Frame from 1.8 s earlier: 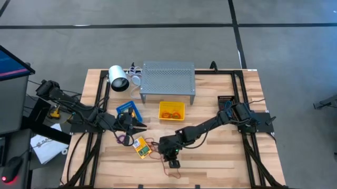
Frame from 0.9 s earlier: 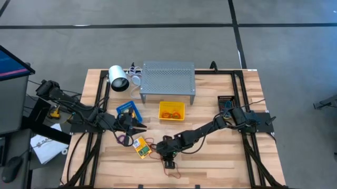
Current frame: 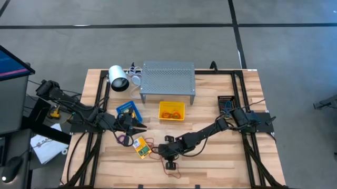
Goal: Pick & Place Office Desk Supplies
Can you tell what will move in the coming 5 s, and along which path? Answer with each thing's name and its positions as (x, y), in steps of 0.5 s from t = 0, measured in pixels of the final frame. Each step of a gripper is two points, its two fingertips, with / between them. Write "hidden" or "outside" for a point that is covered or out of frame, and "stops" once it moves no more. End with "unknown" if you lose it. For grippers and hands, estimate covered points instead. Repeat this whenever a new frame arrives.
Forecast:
red rubber band: (171, 169) (173, 161) (173, 162) (173, 162) (173, 162) (173, 162) (175, 161) (179, 156) (182, 146) hidden (224, 115)
robot's right gripper: (167, 159)/(167, 159) (173, 150)/(173, 150) (174, 146)/(174, 146) (173, 159)/(173, 154) (174, 160)/(174, 154) (174, 159)/(174, 157) (176, 155)/(176, 155) (179, 145)/(179, 145) (180, 129)/(180, 129) (198, 115)/(198, 115) (216, 102)/(216, 102)

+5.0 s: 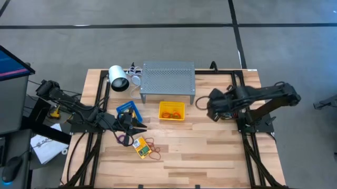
robot's left gripper: (147, 127)/(147, 130) (147, 128)/(147, 131) (147, 128)/(147, 131) (147, 128)/(147, 131) (147, 128)/(146, 131) (147, 129)/(146, 131) (142, 139)/(142, 141) (149, 147)/(149, 150) (154, 150)/(153, 156) (156, 149)/(155, 154) (157, 148)/(157, 148)
robot's right gripper: (216, 102)/(216, 102) (226, 98)/(226, 98) (233, 99)/(233, 99) (235, 106)/(236, 105) (230, 105)/(236, 101) (193, 116)/(194, 113) (181, 130)/(182, 128) (182, 129)/(182, 127) (184, 133)/(184, 130) (185, 136)/(185, 134) (185, 137)/(185, 134)

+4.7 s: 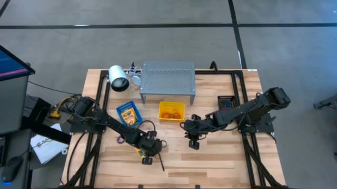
red rubber band: (155, 153) (155, 148) (157, 139) (162, 133) (166, 129) (167, 127) (169, 125) (185, 121) (206, 116) (226, 112) (227, 112)
robot's left gripper: (156, 148)/(156, 152) (157, 145)/(157, 145) (160, 135)/(160, 135) (165, 129)/(165, 129) (166, 127)/(166, 127) (167, 127)/(167, 127) (168, 125)/(168, 126) (167, 122)/(167, 126) (154, 123)/(154, 127) (150, 126)/(150, 130) (148, 129)/(148, 133)
robot's right gripper: (185, 137)/(185, 134) (185, 137)/(185, 134) (173, 138)/(173, 135) (168, 135)/(168, 129) (165, 133)/(165, 128) (165, 129)/(165, 129) (167, 126)/(167, 126) (182, 112)/(182, 112) (210, 102)/(210, 102) (229, 103)/(229, 103) (230, 109)/(230, 109)

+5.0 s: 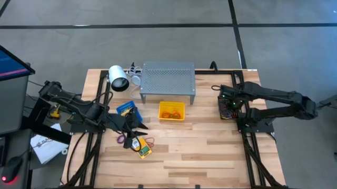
red rubber band: (149, 143) (149, 143) (149, 143) (149, 143) (149, 143) (149, 143) (149, 143) (149, 143) hidden hidden (155, 138)
robot's left gripper: (148, 129)/(148, 133) (147, 129)/(146, 133) (147, 129)/(146, 133) (142, 129)/(142, 133) (138, 134)/(139, 137) (140, 127)/(140, 131) (145, 134)/(146, 137) (148, 142)/(148, 145) (151, 143)/(150, 146) (152, 143)/(152, 143) (156, 136)/(156, 136)
robot's right gripper: (230, 109)/(230, 109) (229, 114)/(230, 113) (226, 114)/(231, 111) (220, 110)/(224, 107) (187, 123)/(188, 120) (166, 137)/(166, 135) (171, 125)/(171, 122) (175, 127)/(176, 123) (176, 130)/(176, 126) (177, 132)/(177, 129) (181, 127)/(181, 124)

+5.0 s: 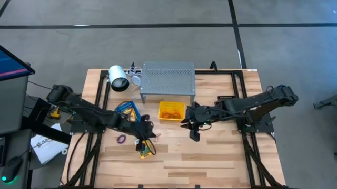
red rubber band: (155, 138) (169, 117) (178, 116) (187, 115) (196, 114) (196, 115) (195, 115) stops
robot's left gripper: (156, 136)/(156, 136) (169, 118)/(169, 118) (191, 114)/(191, 114) (200, 112)/(200, 112) (197, 116)/(197, 116) (195, 118)/(195, 118) (193, 117)/(193, 117) stops
robot's right gripper: (181, 127)/(181, 124) (191, 119)/(192, 116) (195, 117)/(196, 114) (207, 110)/(208, 107) (198, 115)/(199, 110) (193, 121)/(195, 112) (192, 118)/(194, 112) (192, 115)/(192, 115) (193, 122)/(194, 120) (192, 122)/(193, 113) (192, 115)/(192, 114)

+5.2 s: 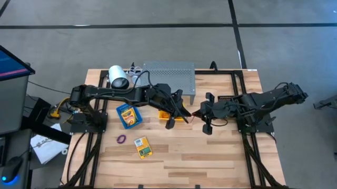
red rubber band: (192, 117) (194, 114) (215, 108) (225, 110) stops
robot's left gripper: (191, 116)/(191, 116) (189, 115)/(189, 118) (173, 111)/(172, 118) (151, 112)/(151, 116) (145, 115)/(146, 118) (143, 118)/(144, 122) (143, 121)/(143, 125) (125, 137)/(126, 140) (121, 138)/(122, 141) (124, 140)/(126, 143) (123, 140)/(125, 143)
robot's right gripper: (192, 115)/(192, 114) (193, 111)/(193, 111) (212, 102)/(212, 102) (229, 99)/(229, 99) (230, 108)/(230, 108) (225, 110)/(226, 109) (229, 107)/(233, 103) (225, 104)/(228, 101) (210, 104)/(211, 101) (209, 107)/(209, 104) (209, 107)/(210, 104)

